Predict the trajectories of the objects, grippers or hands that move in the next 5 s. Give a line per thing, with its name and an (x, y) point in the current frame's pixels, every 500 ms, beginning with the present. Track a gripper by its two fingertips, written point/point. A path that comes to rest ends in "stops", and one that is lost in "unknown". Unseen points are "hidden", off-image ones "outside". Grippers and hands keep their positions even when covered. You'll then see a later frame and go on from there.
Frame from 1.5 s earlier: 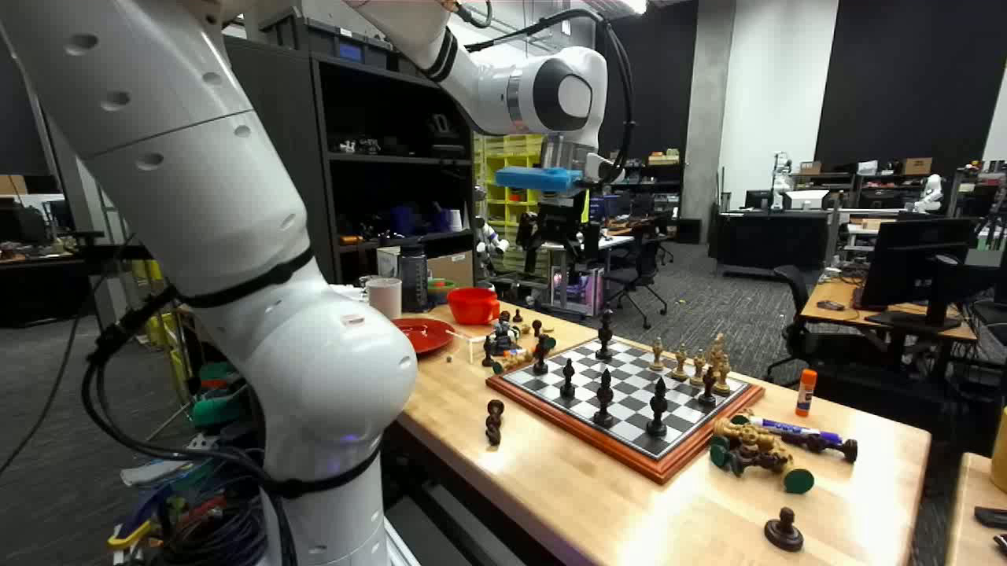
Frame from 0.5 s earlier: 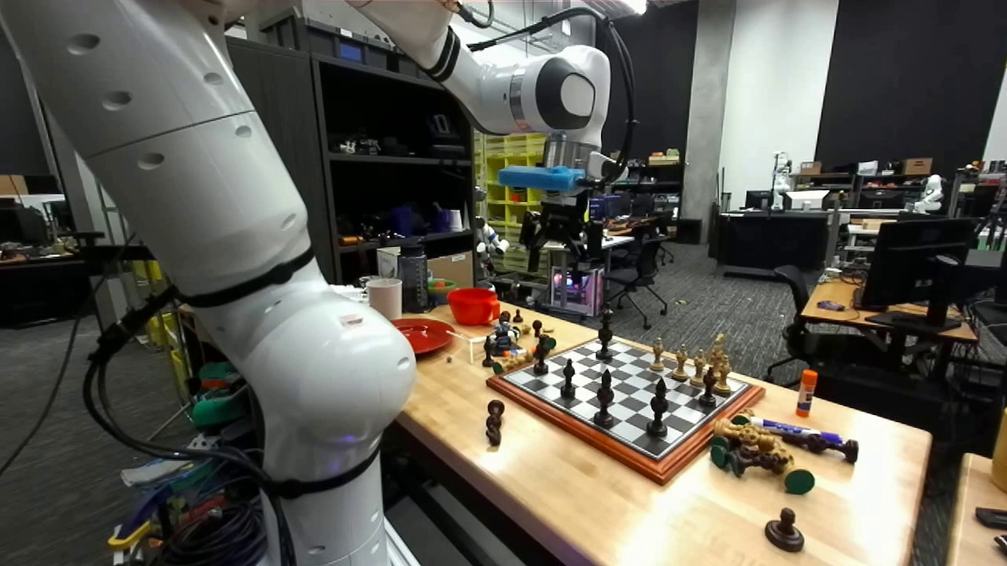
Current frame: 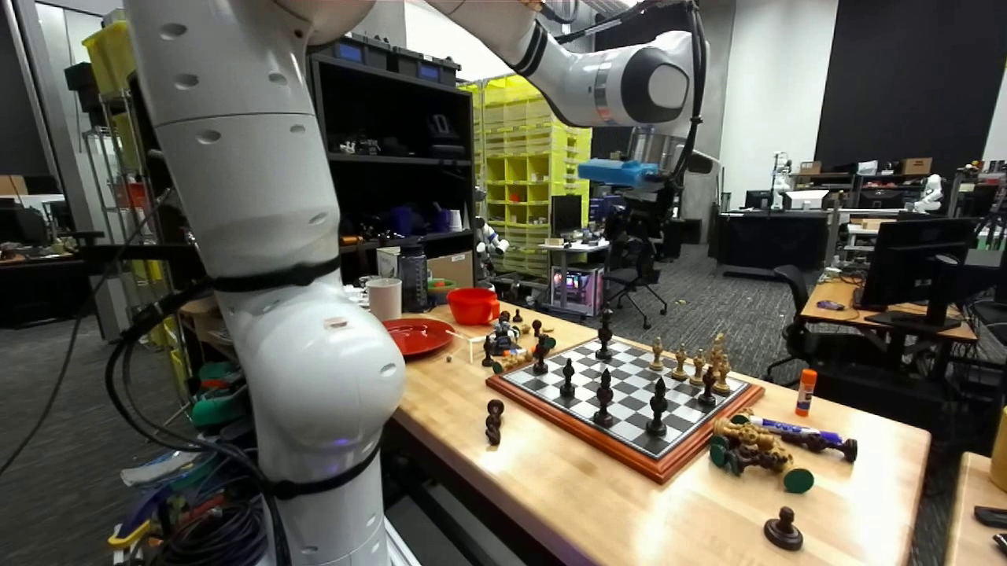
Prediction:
gripper: (648, 285)/(613, 270) (711, 323)/(686, 303) (729, 342)/(709, 321) (728, 349)/(711, 328) (751, 372)/(744, 356) (766, 402)/(772, 385) (779, 415)/(794, 399) (784, 430)/(802, 413) (785, 444)/(804, 426) (780, 443)/(799, 425) (778, 441)/(797, 424)

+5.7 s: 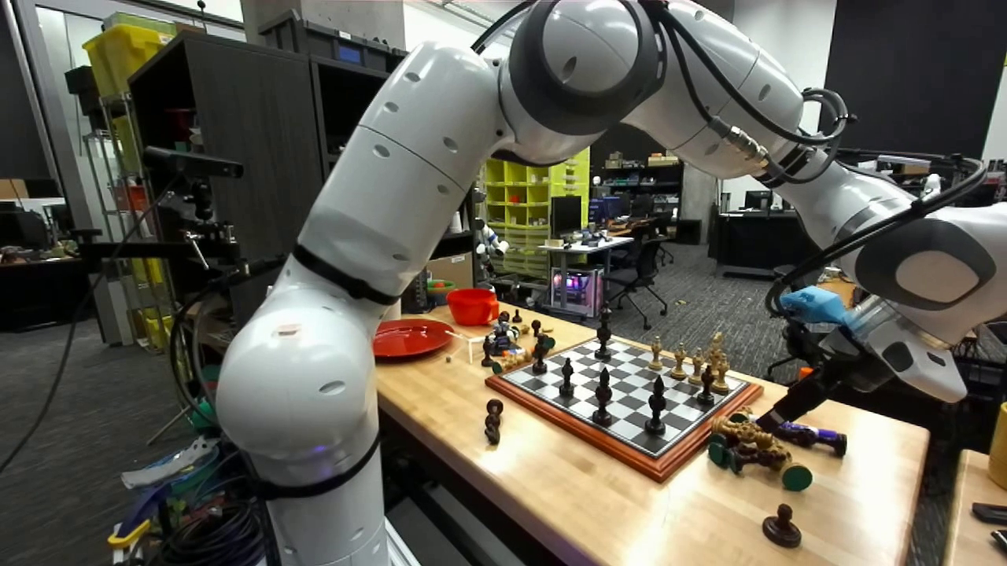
light wooden chess king: (766, 451) (766, 451) (768, 453) (801, 460) (839, 469) stops
dark chess pawn: (751, 459) (751, 459) (751, 459) (755, 465) (769, 478) (792, 494) (831, 516) (877, 538) (915, 559) (924, 560) (924, 560)
gripper: (761, 428)/(781, 410) (742, 446)/(760, 425) (736, 437)/(749, 419) (738, 427)/(742, 422) (735, 423)/(738, 419) (730, 421)/(739, 404) (728, 419)/(740, 396) (739, 430)/(753, 406) (742, 438)/(756, 413) (746, 425)/(759, 400) (772, 427)/(783, 401)

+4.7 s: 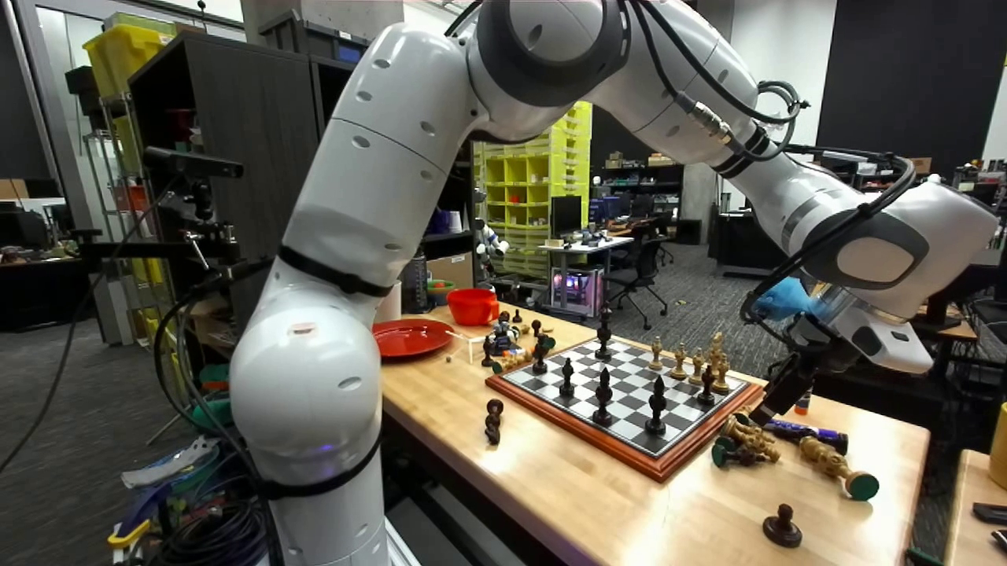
light wooden chess king: (839, 469) (839, 469) (839, 469) (839, 469) (837, 469) (832, 470) (837, 463) (839, 411) (767, 353) (665, 345) (629, 353)
gripper: (753, 421)/(765, 396) (801, 434)/(812, 406) (857, 445)/(872, 417) (845, 454)/(865, 430) (829, 468)/(852, 445) (818, 476)/(836, 456) (821, 473)/(829, 463) (851, 429)/(857, 417) (764, 359)/(762, 347) (657, 355)/(652, 344) (626, 364)/(618, 355)

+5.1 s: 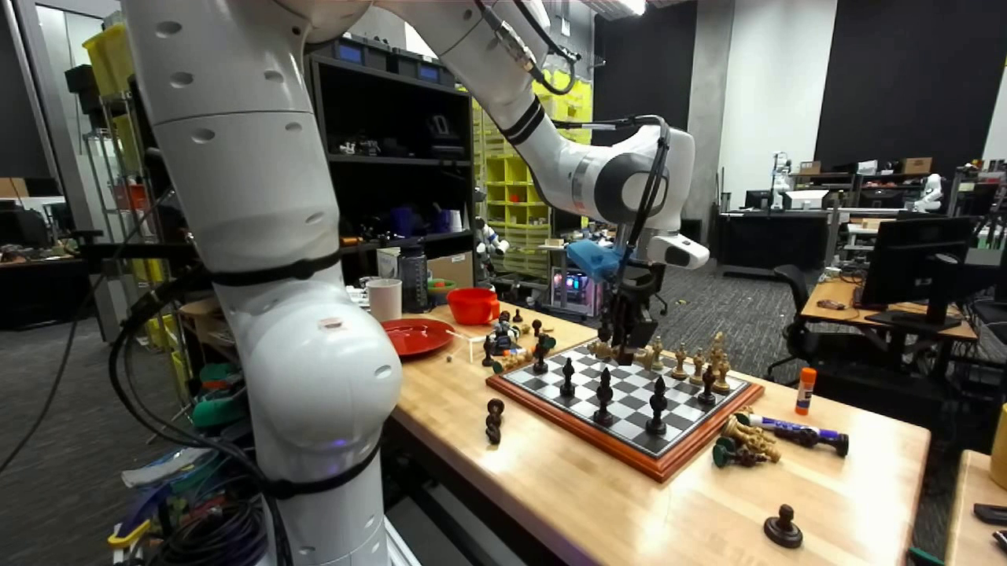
light wooden chess king: (623, 355) (624, 368) (633, 391) stops
gripper: (623, 366)/(616, 356) (619, 377)/(611, 368) (630, 390)/(620, 377) (651, 384)/(631, 360) (702, 350)/(682, 324) (767, 360)/(753, 330) (798, 400)/(789, 371) (862, 418)/(855, 389) (886, 452)/(884, 426) (883, 463)/(882, 439) (872, 464)/(870, 442)

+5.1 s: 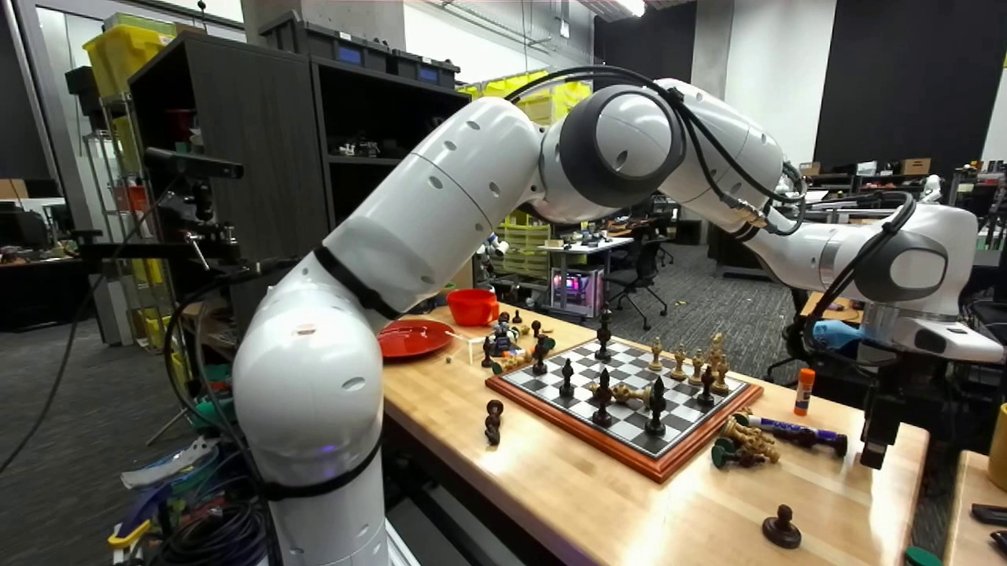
tall dark chess piece: (813, 439) (812, 439) (808, 437) (805, 438) (804, 439) (804, 439) (802, 439) (802, 440) (803, 436) (804, 428) (802, 412)
dark chess bishop: (735, 456) (735, 456) (735, 456) (735, 456) (735, 456) (735, 456) (736, 457) (741, 465) (764, 486) (797, 508) (850, 531)
gripper: (870, 465)/(869, 443) (854, 458)/(853, 448) (844, 450)/(844, 449) (844, 454)/(842, 445) (845, 455)/(840, 435) (842, 457)/(837, 435) (833, 458)/(831, 436) (827, 452)/(827, 442) (828, 448)/(828, 440) (827, 442)/(827, 434) (825, 422)/(825, 414)

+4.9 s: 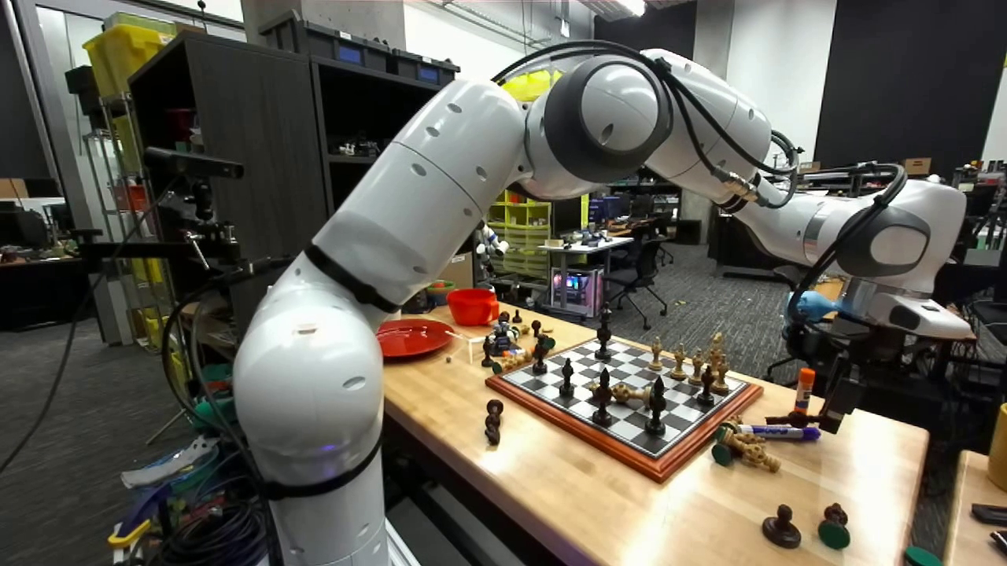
tall dark chess piece: (804, 420) (795, 390) (765, 373) (725, 373) (681, 362) (637, 351) (617, 353) (603, 358) (595, 361) (597, 373) (598, 377)
dark chess bishop: (834, 527) (893, 544) stops
gripper: (826, 430)/(825, 422) (817, 398)/(815, 389) (784, 379)/(780, 370) (744, 378)/(739, 368) (691, 369)/(684, 360) (649, 353)/(642, 344) (623, 353)/(616, 345) (613, 362)/(606, 354) (608, 363)/(601, 356) (615, 364)/(601, 347) (690, 341)/(668, 317)

